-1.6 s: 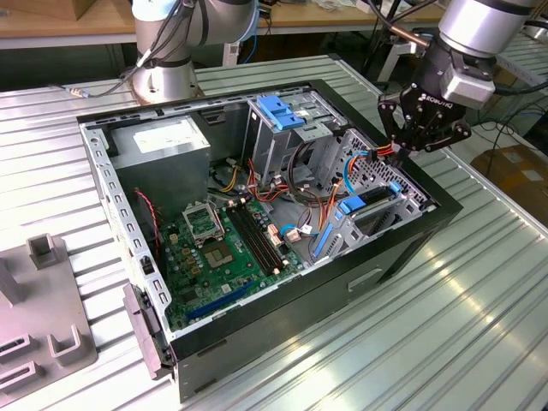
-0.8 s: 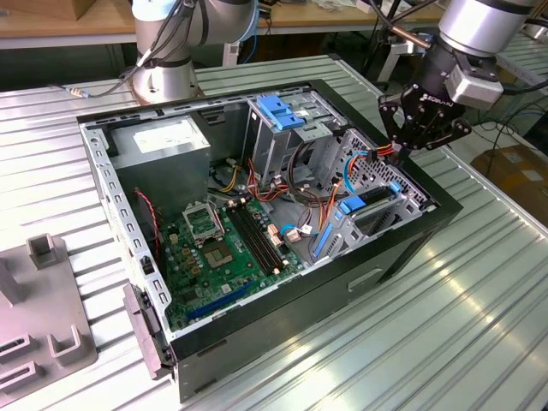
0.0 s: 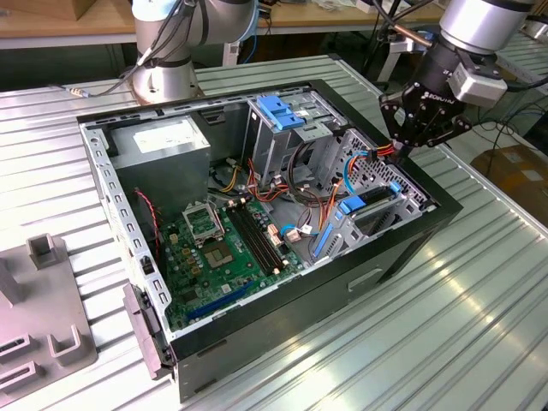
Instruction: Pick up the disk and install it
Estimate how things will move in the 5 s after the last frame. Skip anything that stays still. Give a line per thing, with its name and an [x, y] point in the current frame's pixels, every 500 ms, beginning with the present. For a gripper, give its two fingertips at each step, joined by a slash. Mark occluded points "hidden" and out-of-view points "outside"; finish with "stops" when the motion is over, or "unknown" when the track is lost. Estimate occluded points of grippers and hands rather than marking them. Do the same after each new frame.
gripper: [398, 158]/[398, 158] [396, 157]/[400, 158] [396, 157]/[402, 158] [397, 154]/[406, 155] [399, 152]/[408, 153] [400, 150]/[409, 150] [400, 147]/[409, 148] [399, 146]/[408, 146] [394, 143]/[407, 143] stops

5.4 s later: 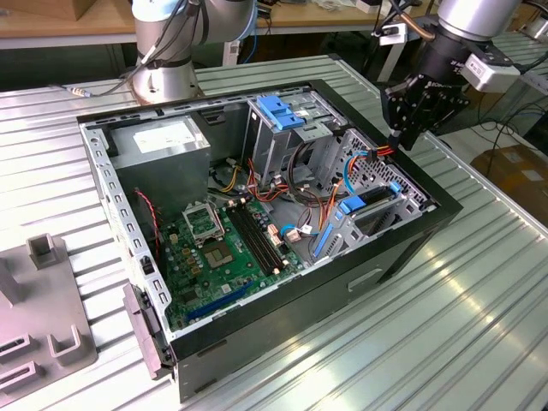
gripper: [393, 144]/[405, 144] [392, 146]/[404, 146] [392, 146]/[404, 146] [396, 146]/[400, 146] [397, 144]/[401, 145] [397, 145]/[401, 145] [397, 145]/[401, 145] [395, 145]/[399, 145] [392, 146]/[396, 147] [389, 148]/[393, 148] [388, 148]/[392, 148]

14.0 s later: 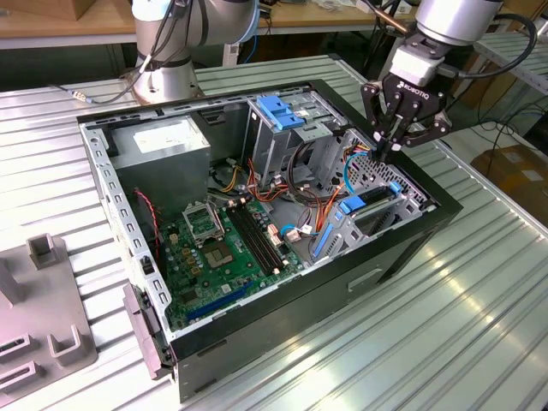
black SATA power connector with coloured wires: [378, 155] [379, 156] [379, 157] [380, 159] [380, 160] [381, 162] [383, 166] stops
gripper: [380, 153]/[384, 155] [380, 153]/[384, 156] [380, 154]/[384, 156] [381, 154]/[384, 157] [382, 156]/[385, 158] [383, 158]/[386, 161] [385, 161]/[388, 164] [387, 164]/[390, 166] stops

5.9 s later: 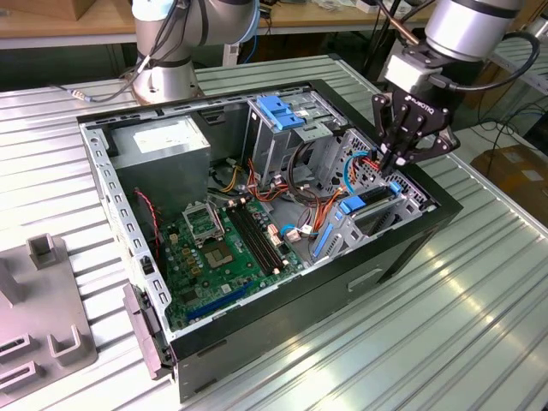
black SATA power connector with coloured wires: [384, 172] [380, 174] [379, 177] [378, 180] [379, 183] stops
gripper: [386, 166]/[390, 169] [382, 168]/[386, 171] [382, 171]/[385, 174] [381, 174]/[384, 177] [381, 178]/[385, 181] stops

